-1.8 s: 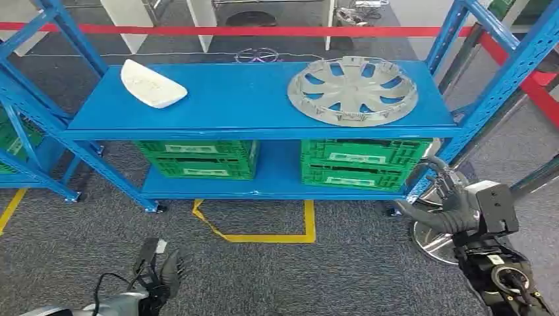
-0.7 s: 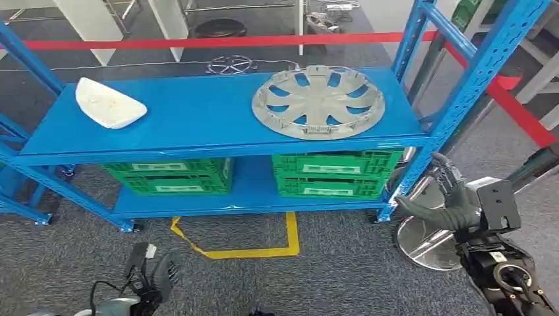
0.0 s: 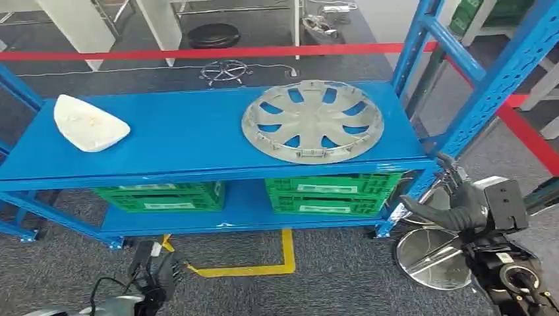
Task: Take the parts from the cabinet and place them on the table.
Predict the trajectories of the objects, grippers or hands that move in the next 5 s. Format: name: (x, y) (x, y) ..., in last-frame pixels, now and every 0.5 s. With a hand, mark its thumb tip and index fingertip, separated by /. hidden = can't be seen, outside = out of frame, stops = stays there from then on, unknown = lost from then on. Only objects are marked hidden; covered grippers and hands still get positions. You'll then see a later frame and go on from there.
silver plastic hubcap: (313, 122) (305, 135) (310, 143) (296, 143) (318, 145) (365, 155) (406, 167) (422, 172) stops
right robot hand: (401, 197)/(436, 154) (412, 186)/(429, 148) (429, 184)/(417, 145) (430, 186)/(413, 148) (424, 188)/(403, 148) (424, 192)/(400, 150) (431, 191)/(416, 153) (426, 204)/(433, 168) (412, 230)/(446, 193) (421, 239)/(433, 191) (424, 237)/(433, 188)

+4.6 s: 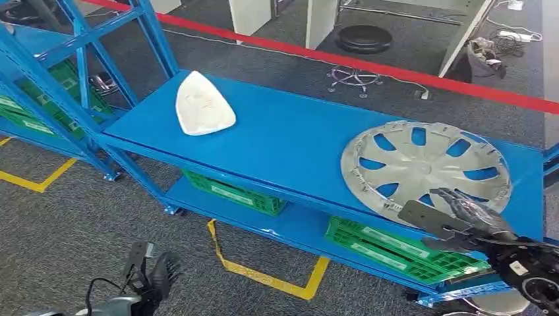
silver plastic hubcap: (426, 175) (426, 175) (426, 175) (423, 172) (394, 169) (368, 167) (357, 168) (346, 168) (341, 168) (336, 168) (333, 166)
left robot hand: (169, 252)/(181, 264) (177, 248)/(188, 259) (182, 245)/(192, 257) (183, 244)/(194, 257) (185, 243)/(195, 255) (187, 242)/(197, 253) (188, 241)/(198, 253) (189, 241)/(198, 252) stops
right robot hand: (423, 241)/(431, 190) (424, 237)/(434, 187) (409, 234)/(411, 188) (393, 230)/(392, 186) (356, 227)/(352, 184) (326, 225)/(320, 183) (316, 223)/(309, 183) (306, 222)/(298, 183) (310, 215)/(298, 188) (314, 209)/(298, 192) (314, 205)/(298, 192)

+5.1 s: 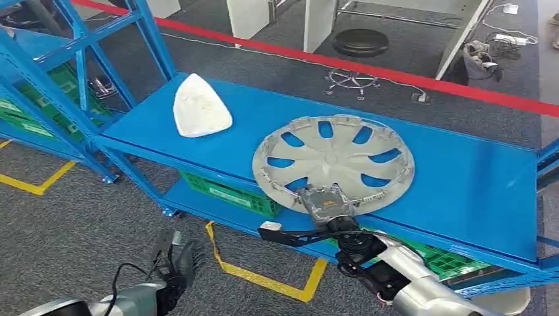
silver plastic hubcap: (333, 166) (333, 166) (354, 137) (348, 123) (322, 123) (323, 109) (316, 104) (302, 112) (296, 123) (299, 132) (296, 136)
left robot hand: (193, 241)/(202, 251) (193, 241)/(202, 251) (188, 243)/(198, 253) (186, 244)/(197, 252) (190, 244)/(194, 251) (193, 244)/(189, 246) (197, 246)/(190, 242) (201, 249)/(190, 243) (206, 250)/(191, 242) stops
right robot hand: (314, 204)/(298, 191) (316, 203)/(299, 190) (347, 160)/(337, 135) (364, 137)/(369, 109) (371, 131)/(380, 96) (384, 125)/(383, 87) (385, 127)/(384, 86) (370, 136)/(374, 93) (358, 145)/(363, 103) (360, 151)/(361, 111) (354, 153)/(354, 112)

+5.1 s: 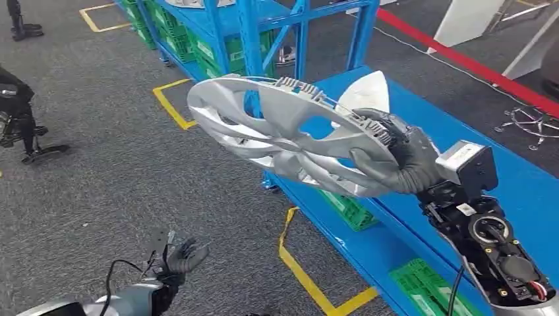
silver plastic hubcap: (294, 137) (297, 146) (298, 156) (300, 166) (300, 173) (300, 177) (299, 181) (298, 183) (296, 181) (300, 178) (286, 170)
right robot hand: (353, 153)/(353, 113) (354, 160)/(351, 122) (350, 167)/(347, 130) (347, 175)/(344, 138) (344, 181)/(341, 145) (342, 186)/(338, 151) (340, 191)/(336, 156) (337, 193)/(333, 159) (333, 190)/(328, 157) (344, 189)/(338, 155) (333, 181)/(328, 145)

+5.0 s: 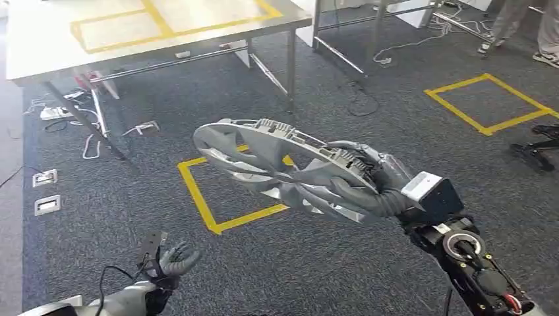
silver plastic hubcap: (286, 170) (290, 169) (292, 168) (298, 168) (300, 168) (304, 168) (305, 167) (307, 169) (304, 168) (307, 169) (310, 169)
right robot hand: (333, 181)/(328, 145) (338, 180)/(333, 143) (339, 179)/(335, 141) (342, 176)/(340, 141) (344, 175)/(341, 140) (347, 175)/(346, 140) (348, 174)/(347, 139) (350, 175)/(349, 141) (348, 174)/(348, 140) (350, 175)/(350, 141) (355, 177)/(355, 142)

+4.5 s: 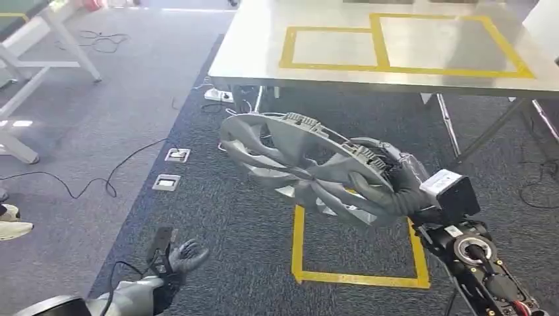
silver plastic hubcap: (307, 169) (310, 169) (312, 169) (310, 170) (313, 170) (324, 168) (408, 131) (507, 95) (524, 92) (501, 106) (444, 123)
left robot hand: (209, 250)/(196, 240) (210, 250)/(196, 240) (210, 250)/(196, 240) (212, 251)/(199, 240) (212, 249)/(199, 239) (211, 250)/(200, 242) (214, 248)/(203, 238) (219, 252)/(207, 240) (217, 257)/(202, 246) (219, 257)/(205, 246) (222, 256)/(208, 246)
right robot hand: (350, 175)/(350, 141) (355, 177)/(355, 142) (359, 179)/(360, 144) (358, 177)/(359, 142) (362, 178)/(362, 144) (367, 172)/(369, 138) (451, 142)/(473, 107) (540, 124)/(556, 94) (550, 121)/(558, 93) (521, 119)/(539, 91) (445, 139)/(458, 108)

